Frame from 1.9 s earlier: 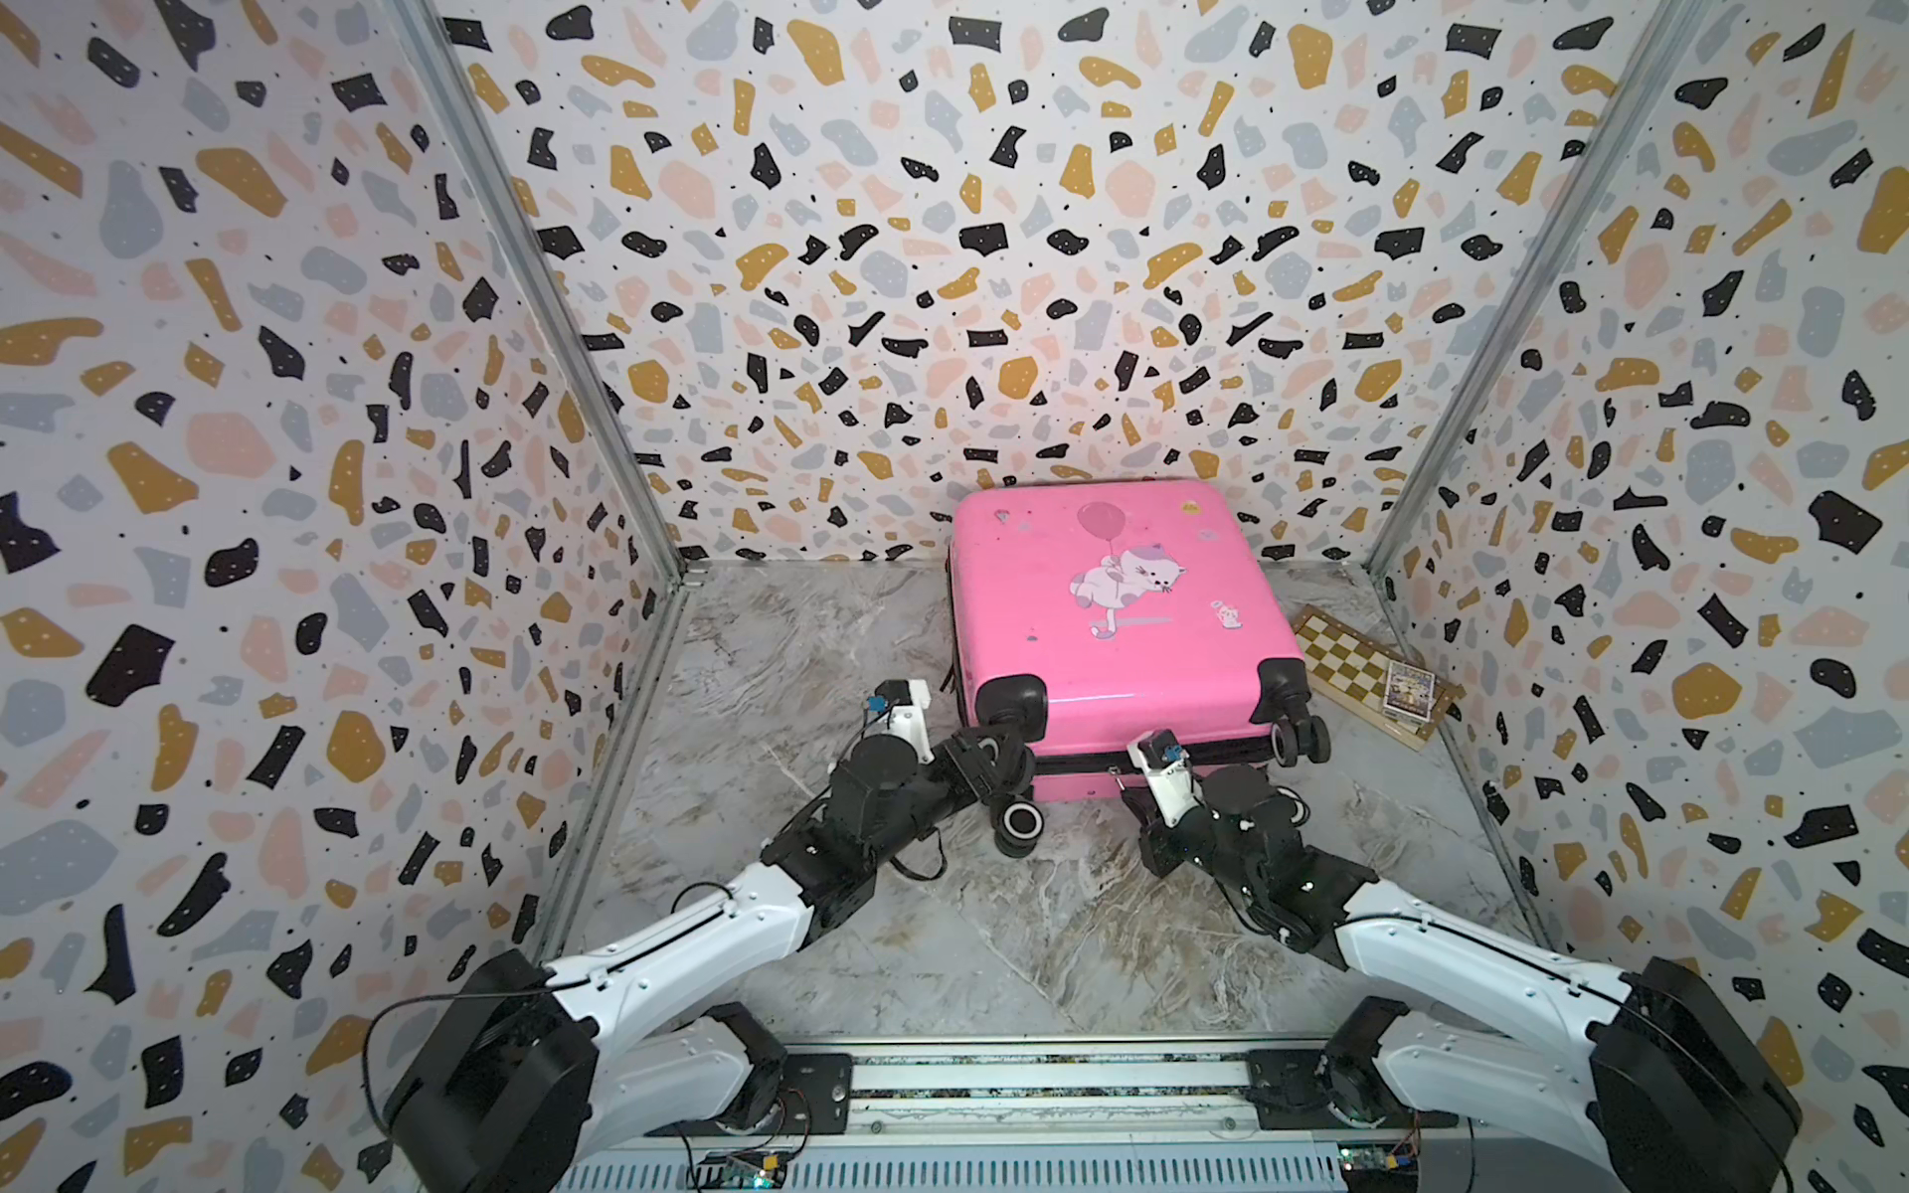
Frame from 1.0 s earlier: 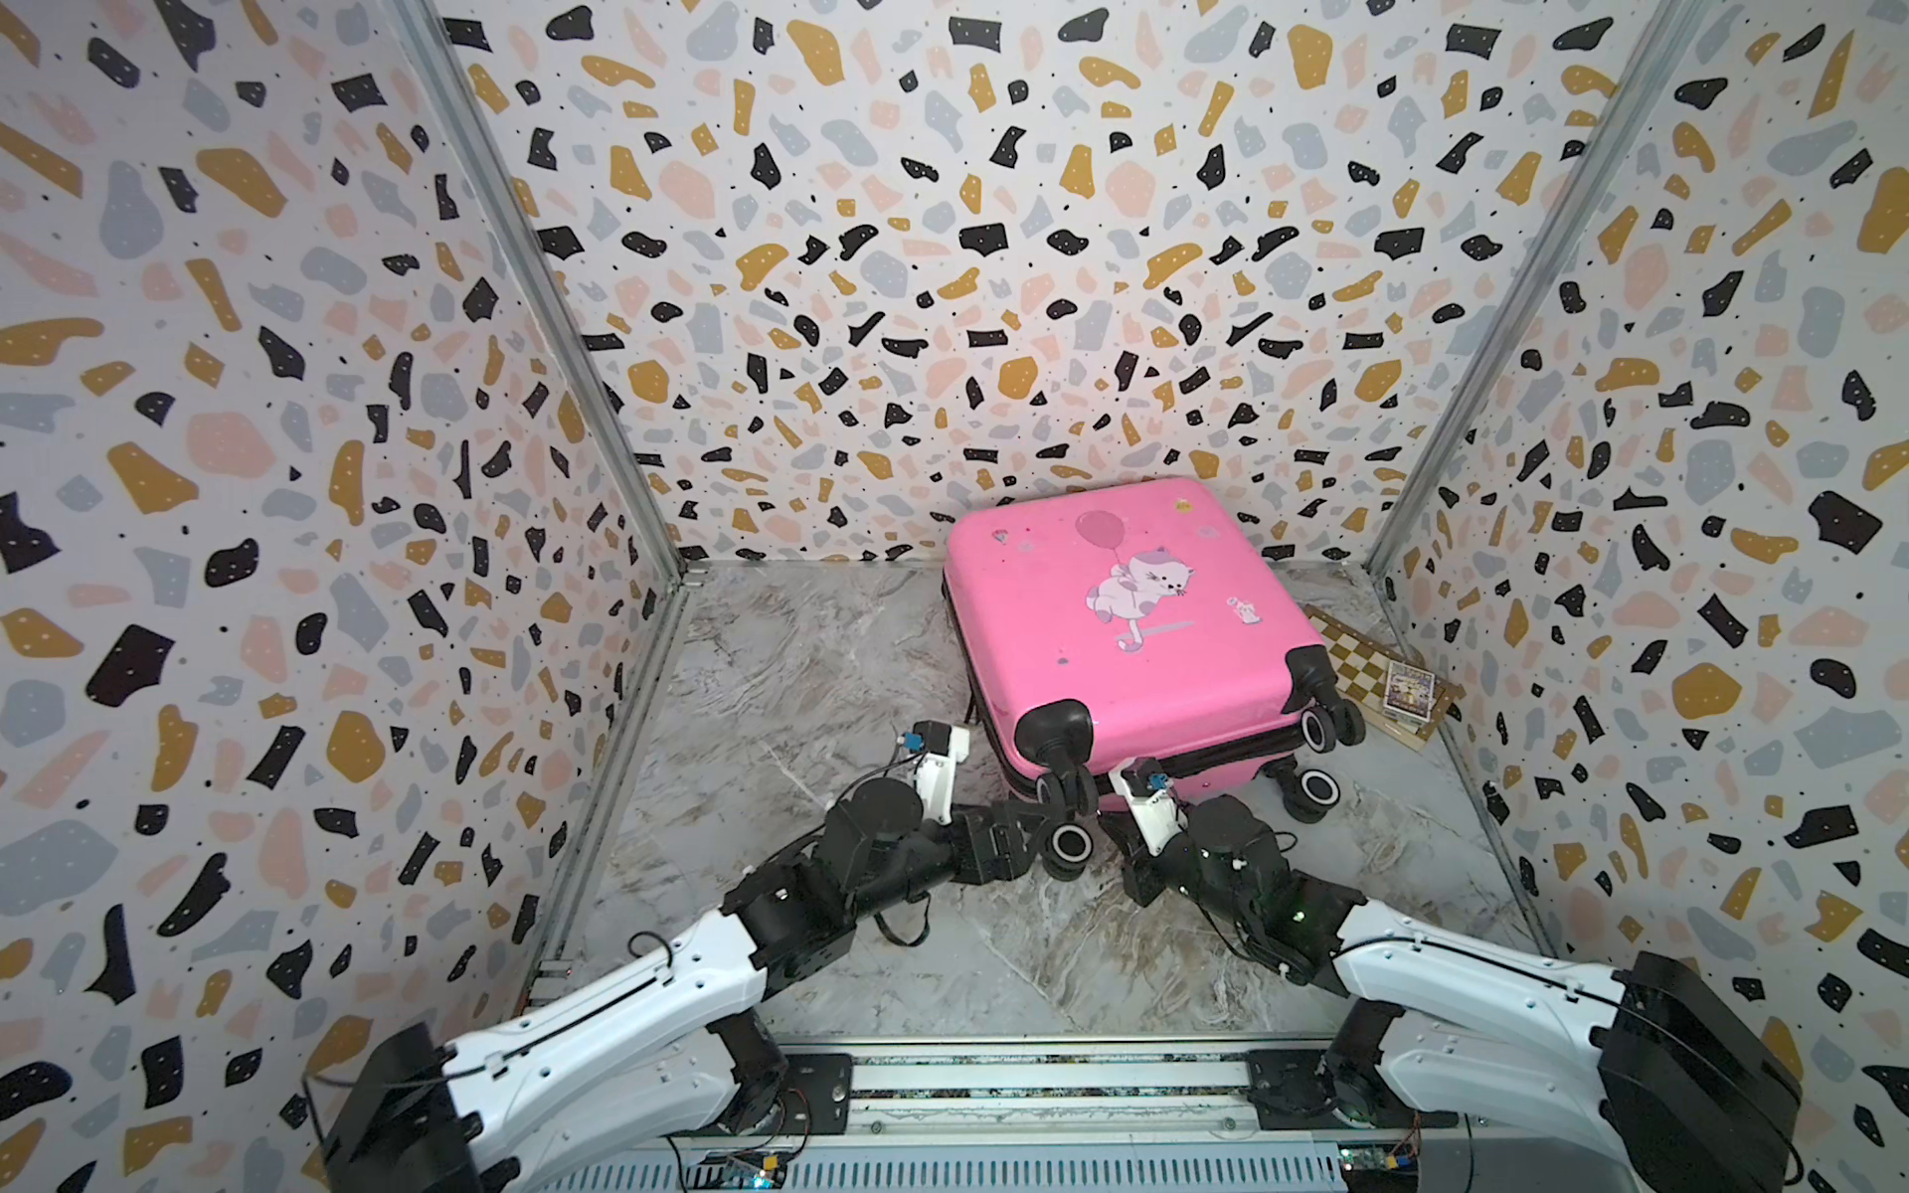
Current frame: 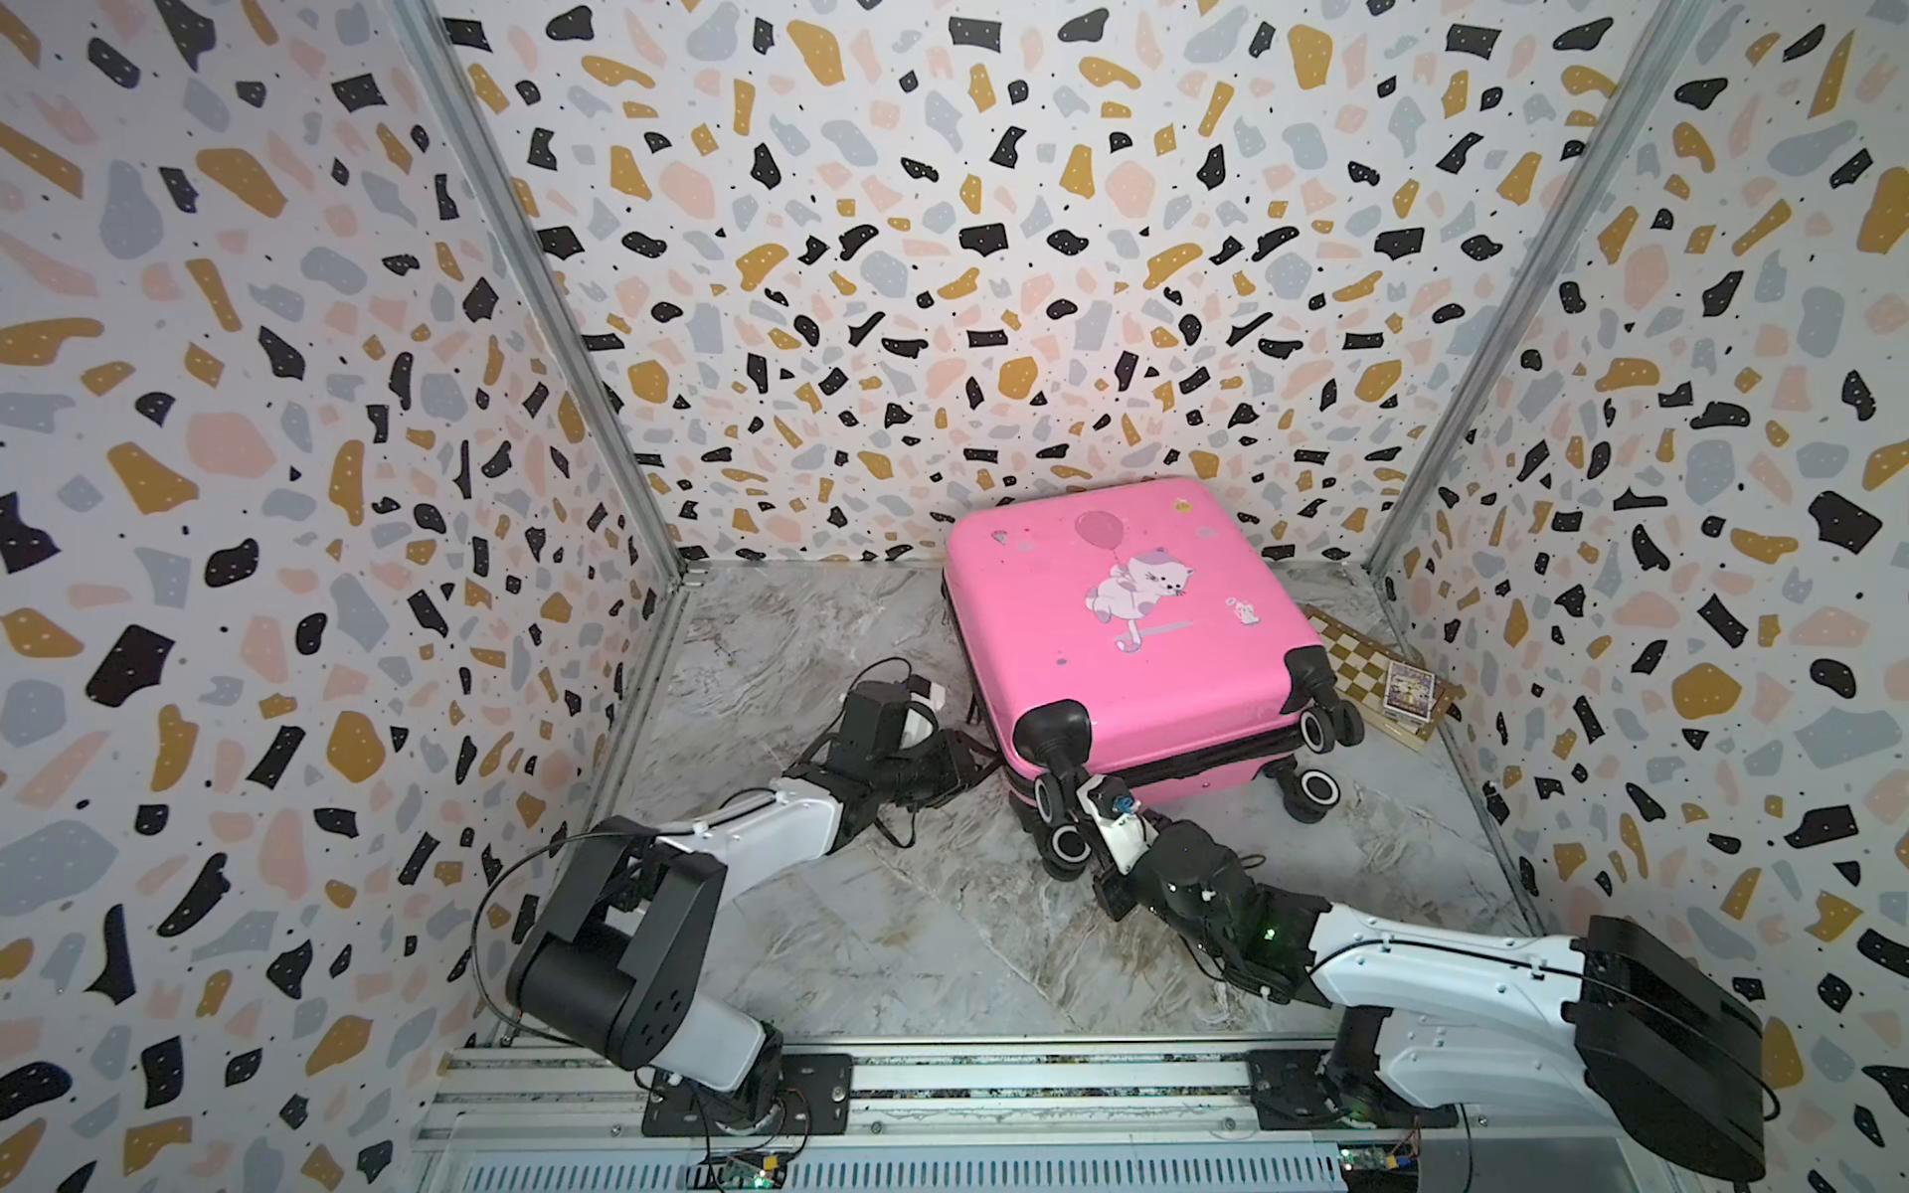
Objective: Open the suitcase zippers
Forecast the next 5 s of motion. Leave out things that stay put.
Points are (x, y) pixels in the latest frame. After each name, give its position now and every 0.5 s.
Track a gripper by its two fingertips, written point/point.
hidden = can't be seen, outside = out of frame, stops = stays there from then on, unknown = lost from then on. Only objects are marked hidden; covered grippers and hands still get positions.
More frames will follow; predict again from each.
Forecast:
robot's left gripper: (986, 772)/(1004, 761) (1003, 774)/(1019, 766) (990, 789)/(1008, 783) (965, 731)/(984, 723) (979, 735)/(994, 728) (980, 719)/(995, 713) (985, 717)/(999, 712) (955, 734)/(984, 729) (959, 734)/(1021, 753) stops
robot's right gripper: (1076, 827)/(1077, 826) (1047, 827)/(1048, 826) (1033, 823)/(1034, 823) (1029, 823)/(1030, 822) (1011, 812)/(1012, 811) (999, 792)/(1000, 791) (948, 806)/(969, 795) (1023, 794)/(1067, 773) (1157, 766)/(1233, 756) (1307, 716)/(1383, 743) (1286, 725)/(1340, 745)

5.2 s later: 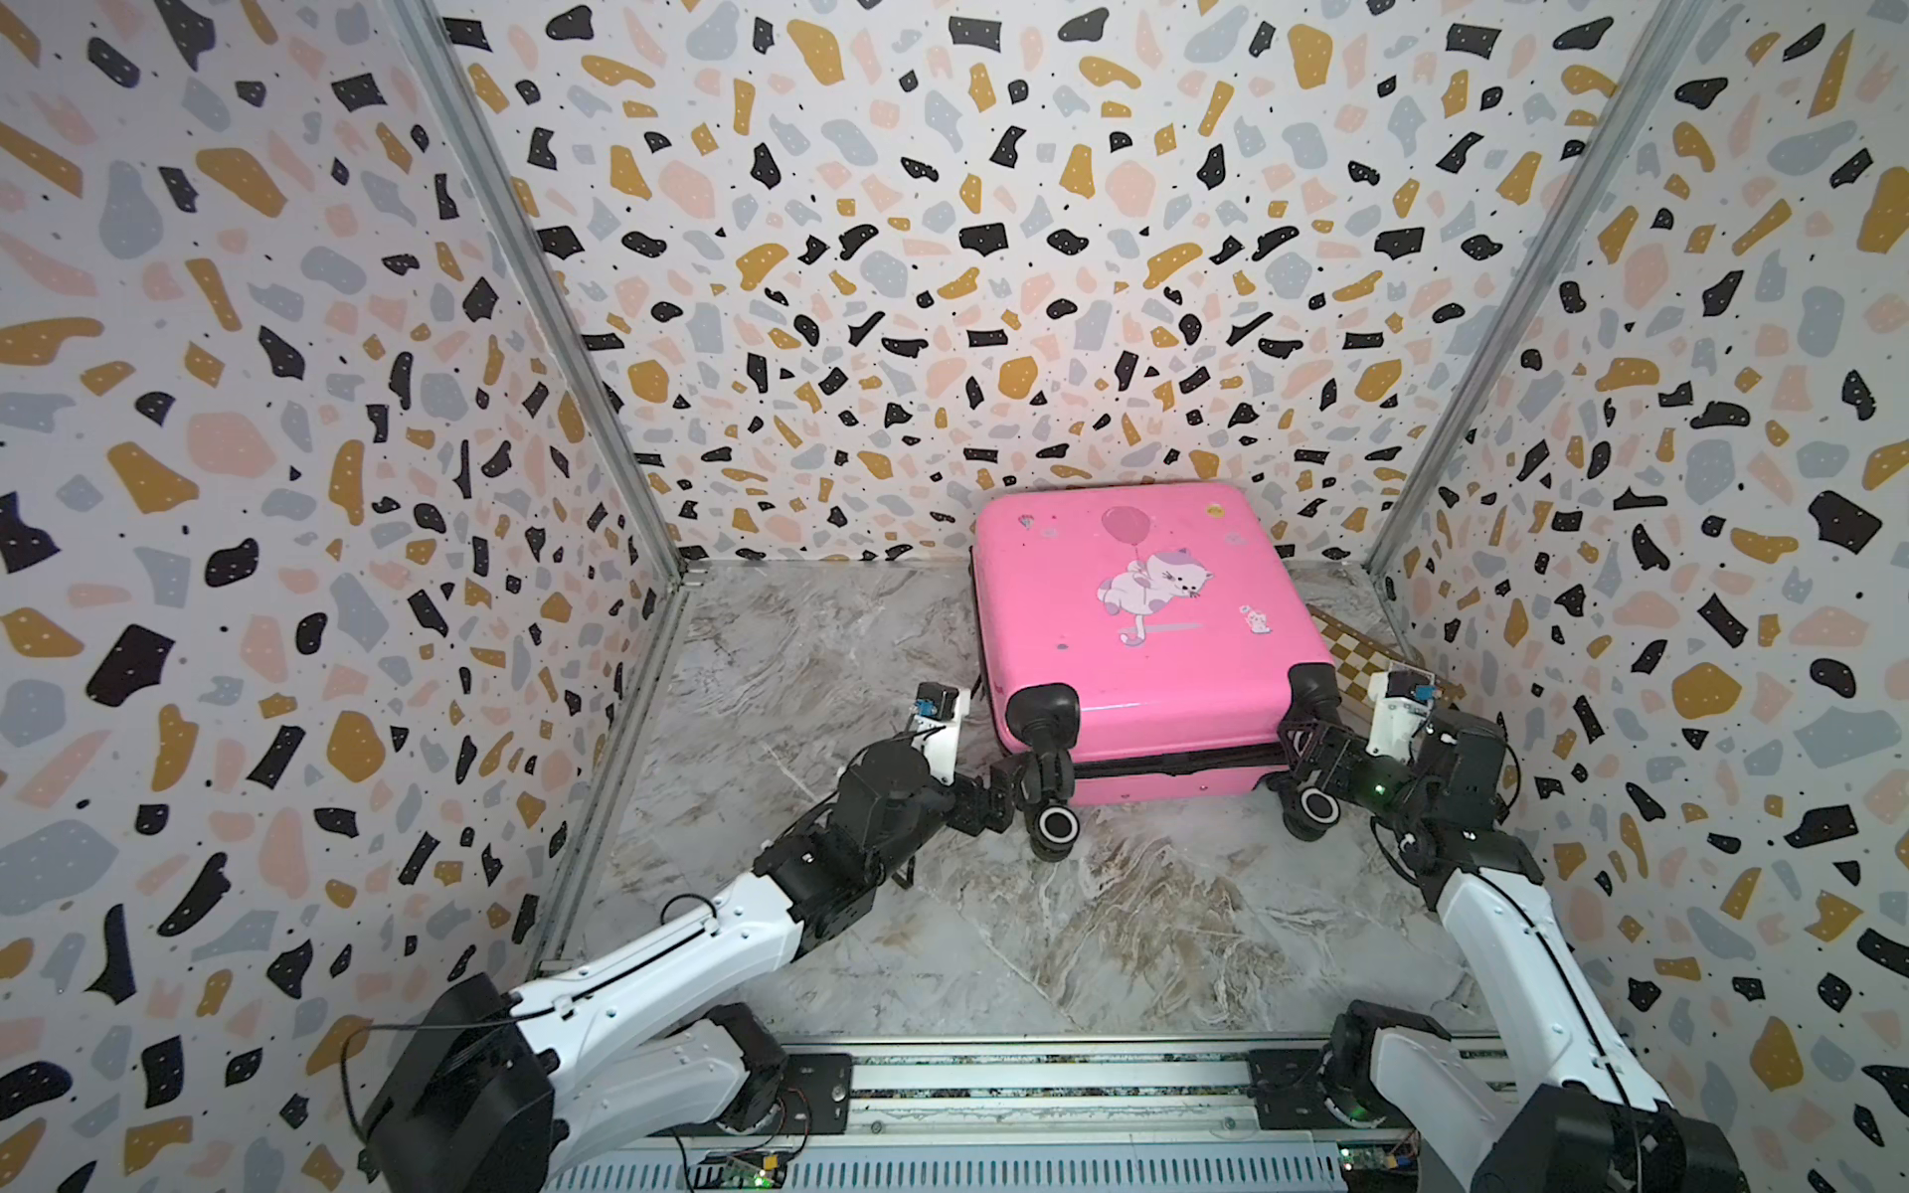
pink hard-shell suitcase: (1148, 647) (1148, 647) (1153, 652) (1162, 622) (1131, 578) (1098, 573) (1084, 575) (1058, 573) (1015, 585) (984, 595) (979, 617)
robot's left gripper: (953, 731)/(1023, 754) (958, 736)/(1010, 741) (970, 745)/(1013, 743) (972, 745)/(1013, 742) (936, 748)/(979, 738) (910, 749)/(954, 736) (865, 718)/(915, 703) (868, 622)/(919, 607) (826, 555)/(880, 528) (803, 542)/(852, 518) (768, 589)/(825, 554)
robot's right gripper: (1284, 727)/(1333, 746) (1292, 729)/(1319, 739) (1307, 730)/(1334, 740) (1305, 689)/(1329, 697) (1186, 645)/(1210, 641) (1140, 614)/(1170, 612) (1133, 606)/(1162, 605) (1083, 600)/(1112, 597) (1021, 626)/(1048, 616) (968, 651)/(995, 636) (946, 747)/(1002, 713)

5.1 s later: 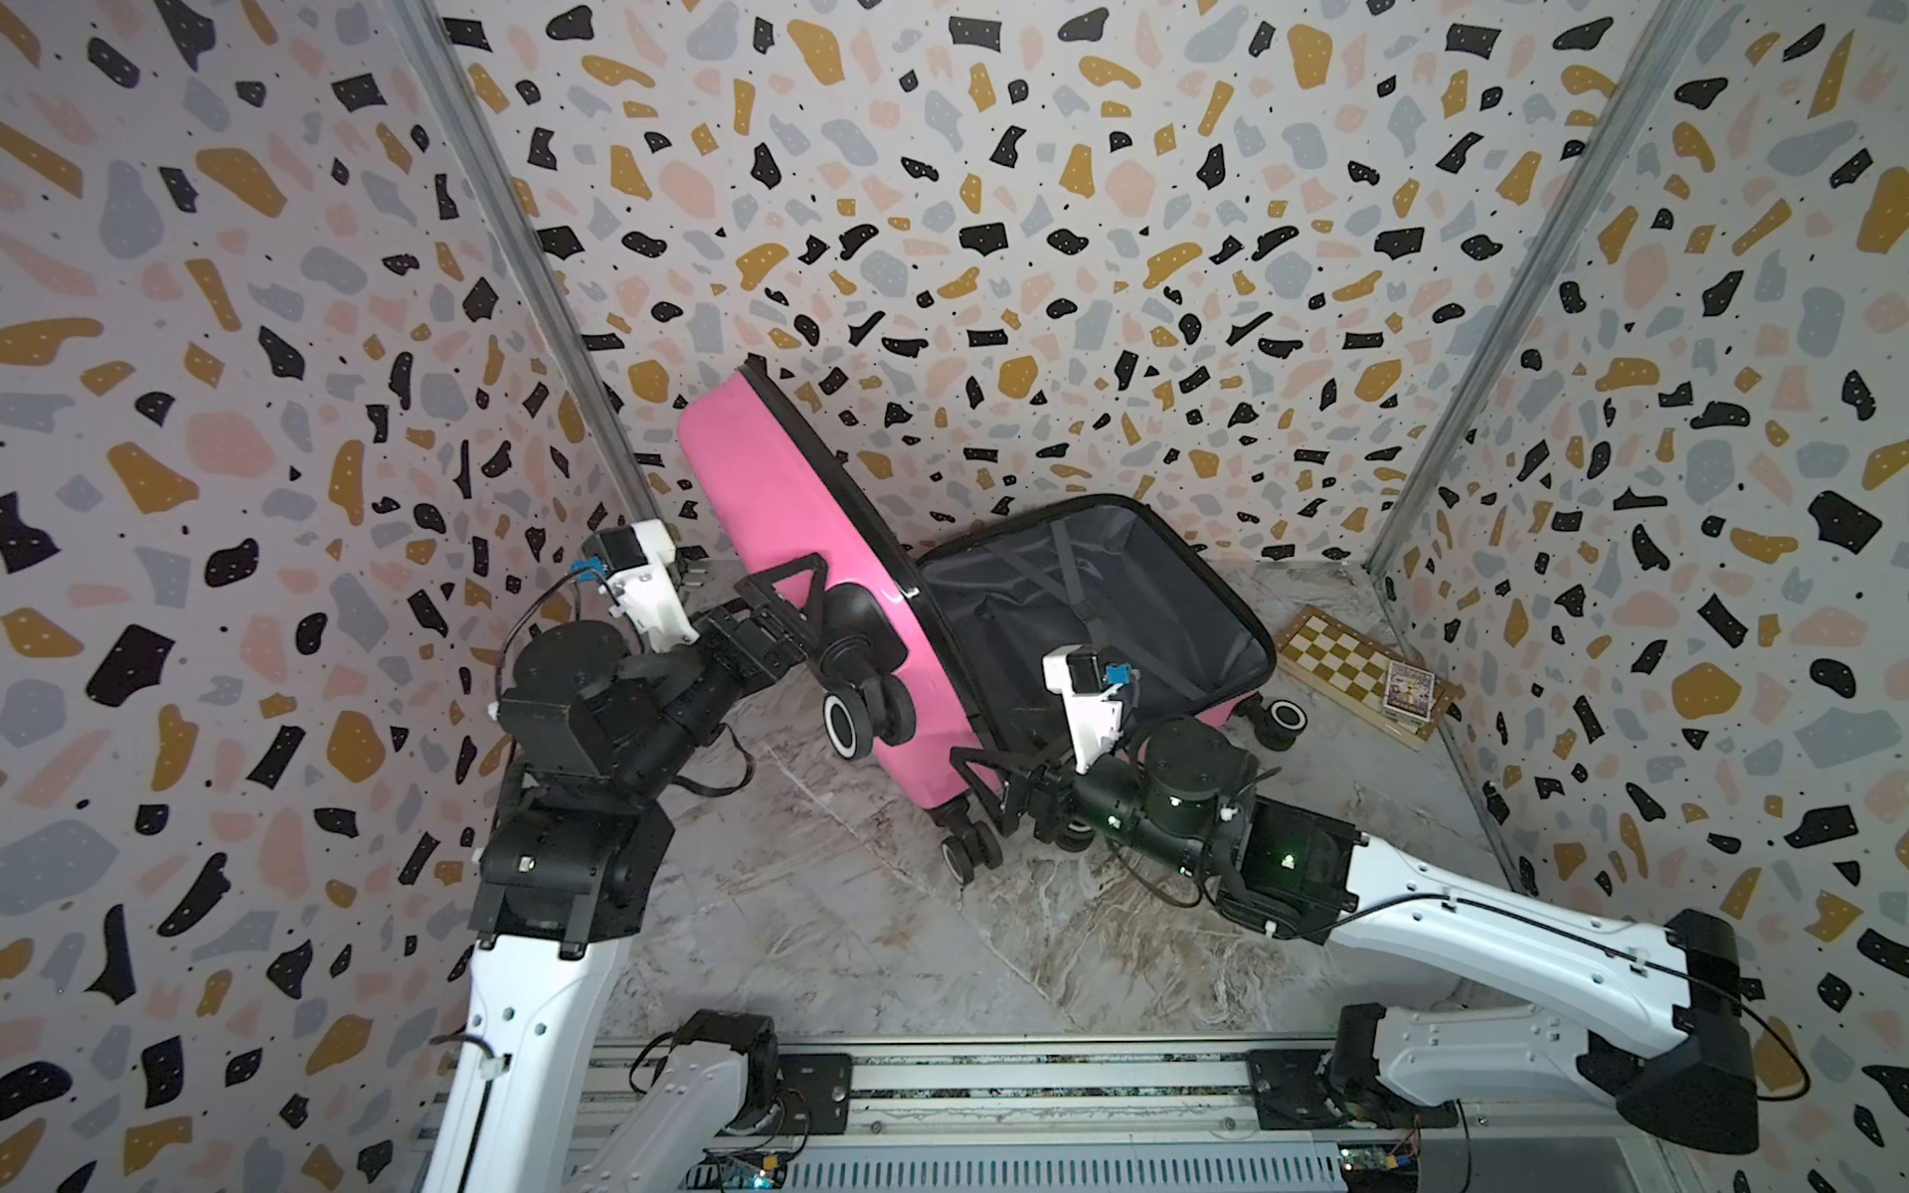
pink hard-shell suitcase: (978, 620) (966, 626) (966, 626) (969, 624) (1006, 609) (1004, 618) (991, 650) (988, 660) stops
robot's left gripper: (764, 594)/(822, 559) (739, 619)/(803, 581) (735, 612)/(798, 574) (737, 600)/(798, 562) (731, 592)/(790, 551) (725, 627)/(786, 584) (702, 654)/(773, 612) (761, 698)/(820, 658) (771, 721)/(833, 687) (738, 721)/(808, 685) (714, 722)/(792, 699)
robot's right gripper: (957, 745)/(1014, 710) (1142, 665)/(1192, 661) (1236, 630)/(1281, 643) (1251, 645)/(1275, 653) (1292, 707)/(1304, 712) (1302, 726)/(1312, 731) (1300, 729)/(1310, 733) (1292, 733)/(1302, 737) (1268, 707)/(1329, 721) (1243, 736)/(1320, 733) (1287, 712)/(1365, 723)

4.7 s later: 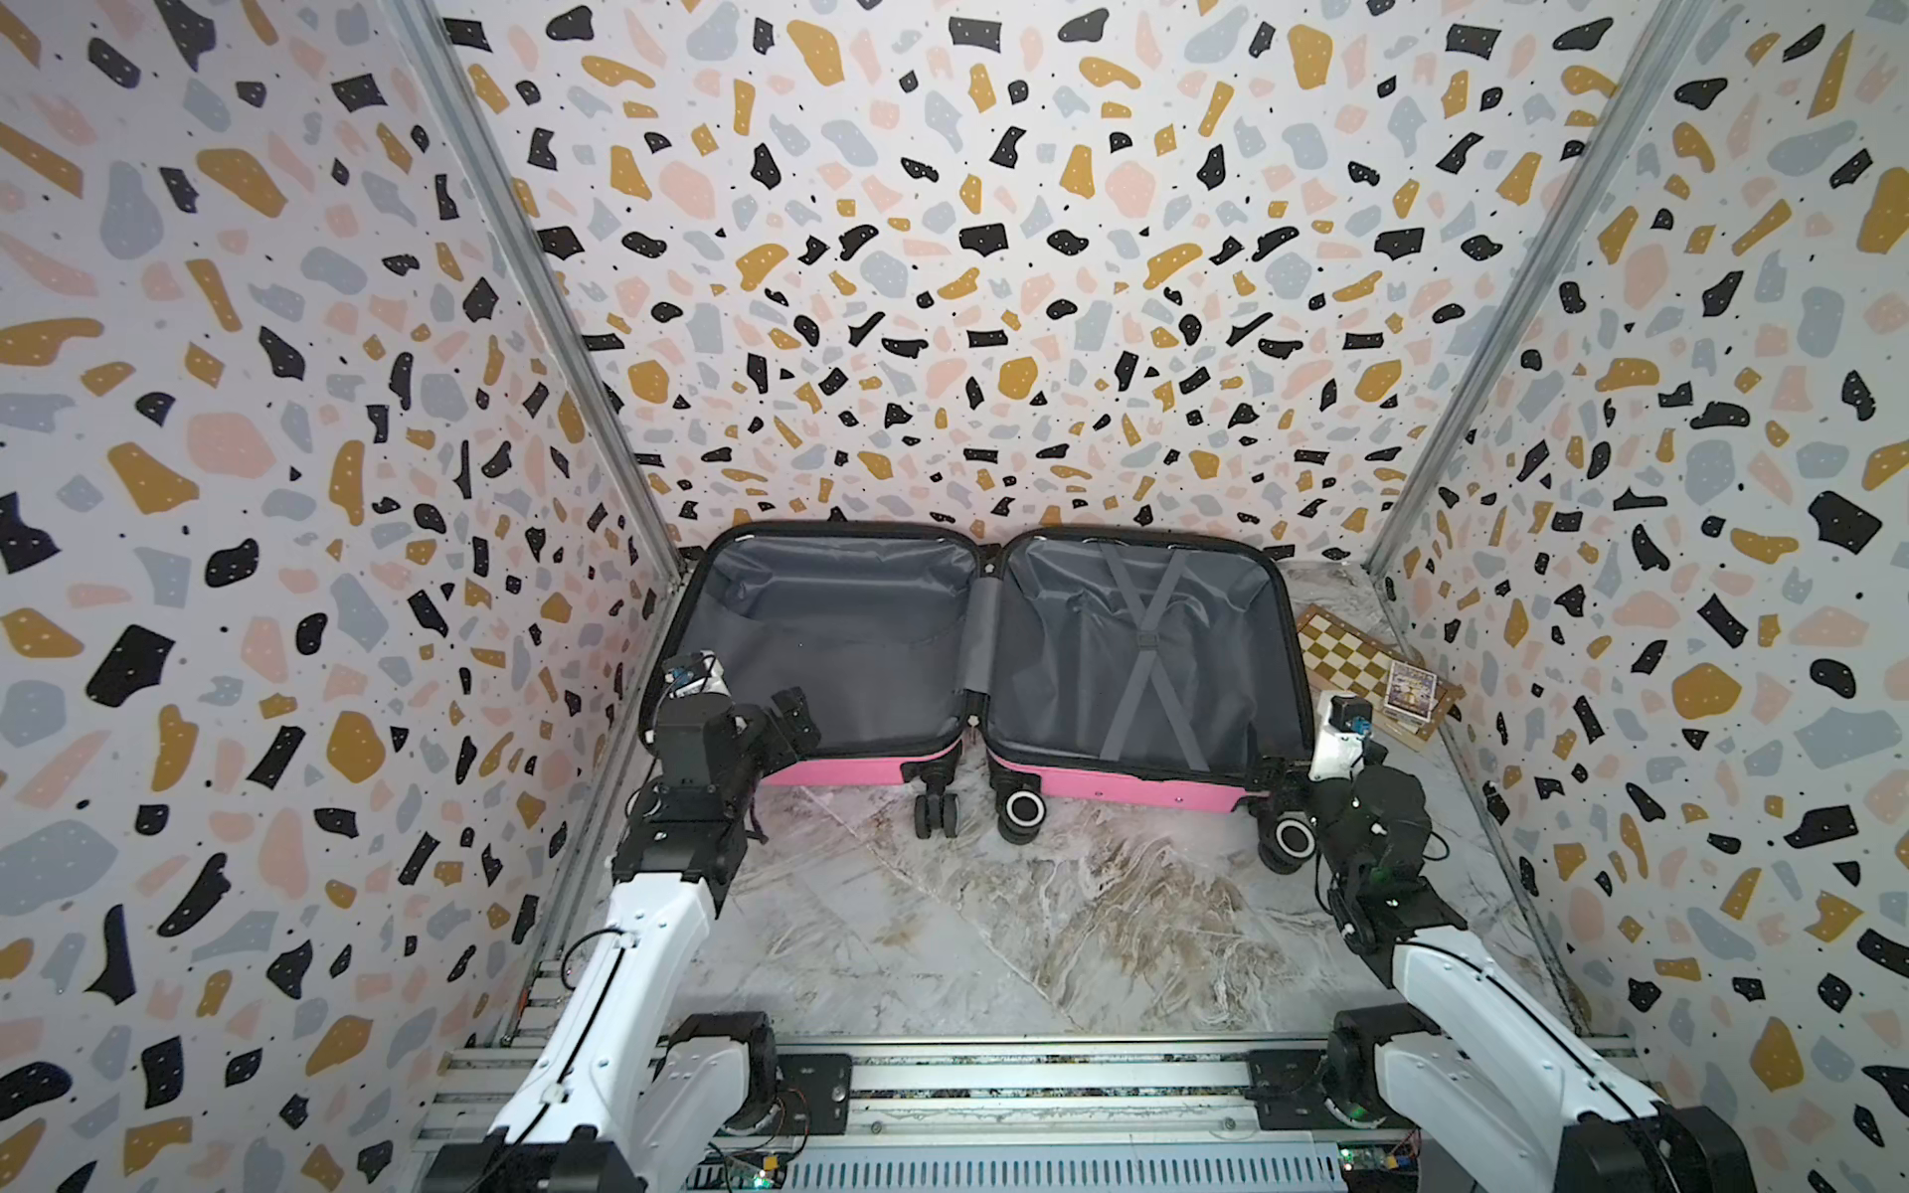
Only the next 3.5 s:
robot's left gripper: (724, 726)/(797, 692) (724, 722)/(802, 708) (728, 696)/(806, 683) (749, 686)/(828, 684) (749, 718)/(827, 715) stops

